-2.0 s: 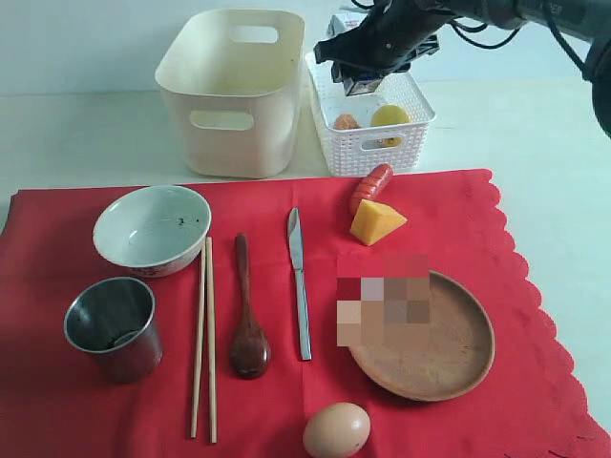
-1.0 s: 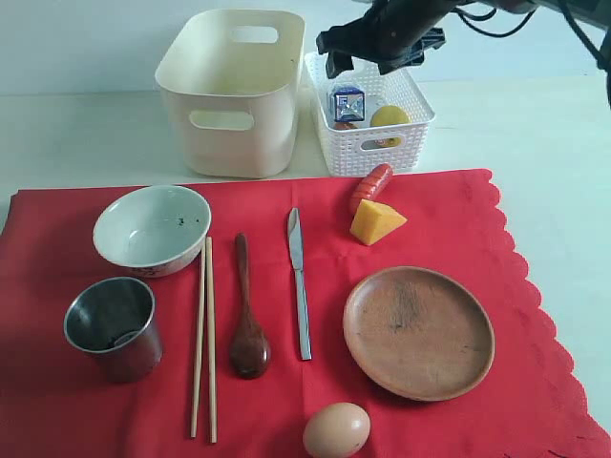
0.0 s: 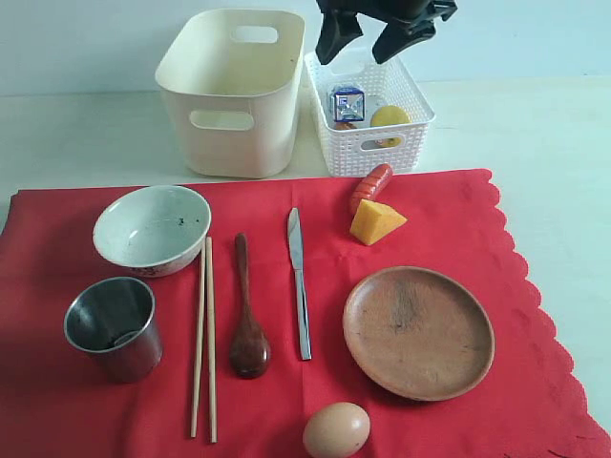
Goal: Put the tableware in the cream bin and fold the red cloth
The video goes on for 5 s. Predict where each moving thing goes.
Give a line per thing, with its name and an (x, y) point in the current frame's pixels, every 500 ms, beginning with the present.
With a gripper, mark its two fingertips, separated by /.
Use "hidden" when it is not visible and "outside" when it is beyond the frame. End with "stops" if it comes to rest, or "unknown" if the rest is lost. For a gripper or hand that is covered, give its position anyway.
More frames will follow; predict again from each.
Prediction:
yellow cheese wedge: (376, 221) (376, 221) (376, 221) (376, 221) (377, 221) (378, 221) (383, 218) (390, 215) stops
red sausage: (369, 188) (369, 188) (369, 188) (369, 188) hidden hidden hidden (379, 198) stops
black robot gripper: (324, 63)/(379, 61) (331, 104)/(387, 104) (346, 155)/(402, 154) (358, 199)/(411, 191) (360, 231)/(407, 208) (360, 242)/(403, 212) (364, 239)/(404, 210) (346, 166)/(387, 166) (364, 177)/(392, 197) (381, 198)/(395, 232) (381, 203)/(387, 231)

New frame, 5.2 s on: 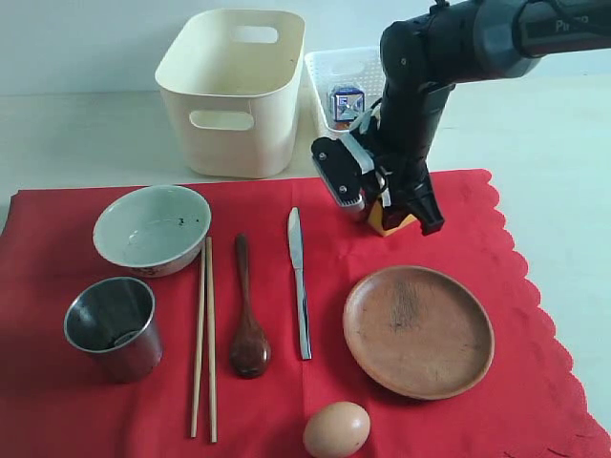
yellow cheese wedge: (391, 213) (390, 158) (328, 74) (347, 89) (362, 99) (371, 119) (374, 133) (377, 137) (379, 140) hidden hidden
black robot gripper: (382, 204)/(387, 229) (384, 149)/(381, 174) (332, 67)/(322, 89) (344, 85)/(332, 111) (355, 90)/(340, 110) (359, 105)/(343, 123) (359, 111)/(348, 129) (359, 106)/(357, 124) (362, 115)/(366, 134) (370, 144)/(374, 167) (378, 174)/(382, 200)

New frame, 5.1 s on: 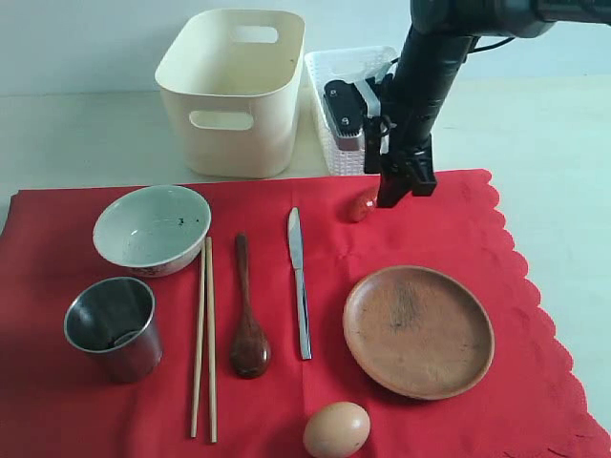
red sausage: (379, 198) (379, 198) (379, 198) (376, 192) (366, 165) (344, 94) (343, 52) (357, 59) (362, 91) (364, 112) (373, 130)
black robot gripper: (380, 179)/(384, 207) (378, 185)/(381, 209) (378, 188)/(380, 210) (377, 185)/(379, 206) (371, 156)/(371, 178) (351, 88)/(347, 111) (349, 48)/(338, 72) (358, 55)/(343, 77) (361, 87)/(345, 103) (361, 104)/(352, 116) (361, 95)/(382, 95)

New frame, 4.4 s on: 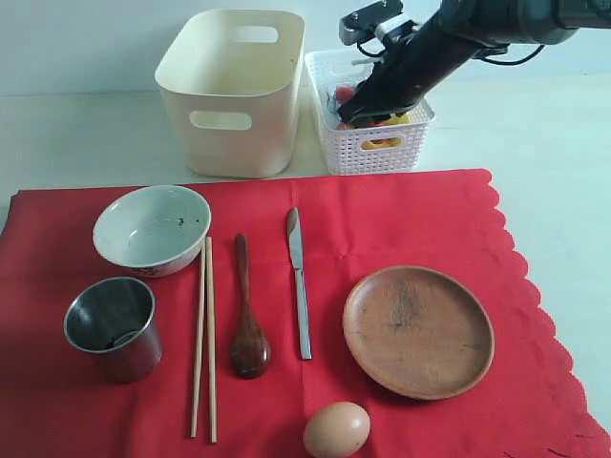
red sausage: (362, 108) (371, 125) (380, 142) stops
black robot gripper: (361, 106)/(344, 121) (361, 97)/(374, 101) (361, 89)/(404, 80) (377, 47)/(424, 43) outside (421, 138)/(433, 166) (426, 206)/(425, 248) (403, 311)/(408, 385) (361, 377)/(381, 455) (338, 402)/(355, 456) (336, 404)/(351, 454)

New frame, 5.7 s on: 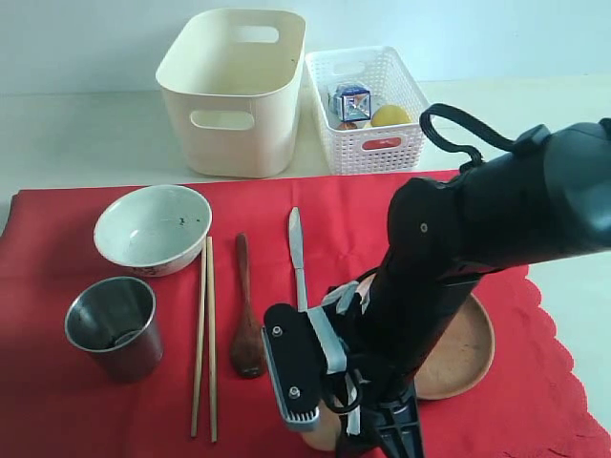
brown egg: (331, 423) (307, 345) (276, 156) (250, 4) hidden hidden (374, 102) (372, 114) hidden hidden hidden
black robot gripper: (334, 399)/(340, 452) (310, 329)/(305, 386) (277, 151)/(265, 188) (259, 7)/(252, 24) (300, 17)/(331, 15) (335, 67)/(368, 67) (356, 106)/(391, 107) (352, 113)/(389, 114) (351, 91)/(397, 90) (370, 91)/(421, 88) (410, 119)/(459, 115)

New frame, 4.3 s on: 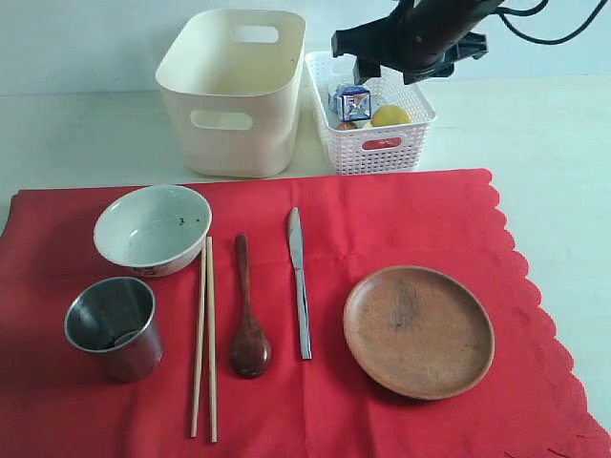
brown wooden plate: (419, 333) (419, 333) (419, 333) (419, 333) (419, 333) (417, 333) (411, 334) (405, 334) stops
black robot gripper: (359, 83)/(408, 83) (394, 106)/(447, 98) (450, 153)/(482, 166) (503, 204)/(512, 241) (463, 254)/(470, 291) (431, 276)/(441, 314) (435, 300)/(454, 327) (438, 324)/(466, 340) (438, 325)/(468, 339) (438, 323)/(468, 337) (437, 321)/(466, 334)

